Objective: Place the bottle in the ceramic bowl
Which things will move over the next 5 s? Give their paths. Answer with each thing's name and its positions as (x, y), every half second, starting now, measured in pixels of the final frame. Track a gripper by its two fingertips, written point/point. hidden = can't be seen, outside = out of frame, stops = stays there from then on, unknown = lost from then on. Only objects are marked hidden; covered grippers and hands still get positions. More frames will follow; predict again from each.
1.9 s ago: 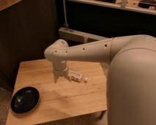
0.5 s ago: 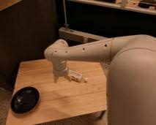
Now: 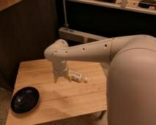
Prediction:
robot's right gripper: (55, 81)/(70, 80) (55, 81)/(70, 80) (55, 80)/(71, 79) (60, 68)/(75, 66) (65, 62)/(76, 58) (67, 63)/(74, 56) (67, 64)/(73, 56) (68, 73)/(73, 65) (69, 80)/(74, 71) (70, 79)/(74, 70) (71, 79)/(74, 69)

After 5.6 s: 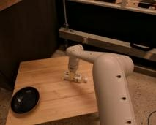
small plastic bottle with white label: (75, 78) (62, 76) (46, 74) (25, 77) (26, 77) (25, 77) (18, 82) (12, 87) (9, 94) (10, 98) (12, 99)
robot's right gripper: (70, 79)/(72, 73) (60, 76)/(60, 75) (45, 71)/(45, 70) (24, 76)/(24, 75) (22, 77)/(22, 76) (22, 77)/(22, 76) (14, 80)/(14, 79) (9, 86)/(9, 85) (4, 93)/(4, 92) (5, 98)/(5, 97) (6, 100)/(6, 99)

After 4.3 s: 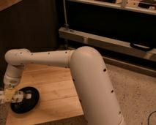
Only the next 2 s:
small plastic bottle with white label: (10, 97) (11, 99) (13, 100) (15, 100) (17, 100)
robot's right gripper: (4, 96)/(4, 95) (5, 99)/(5, 98) (7, 100)/(7, 98) (11, 106)/(9, 94) (12, 107)/(11, 92)

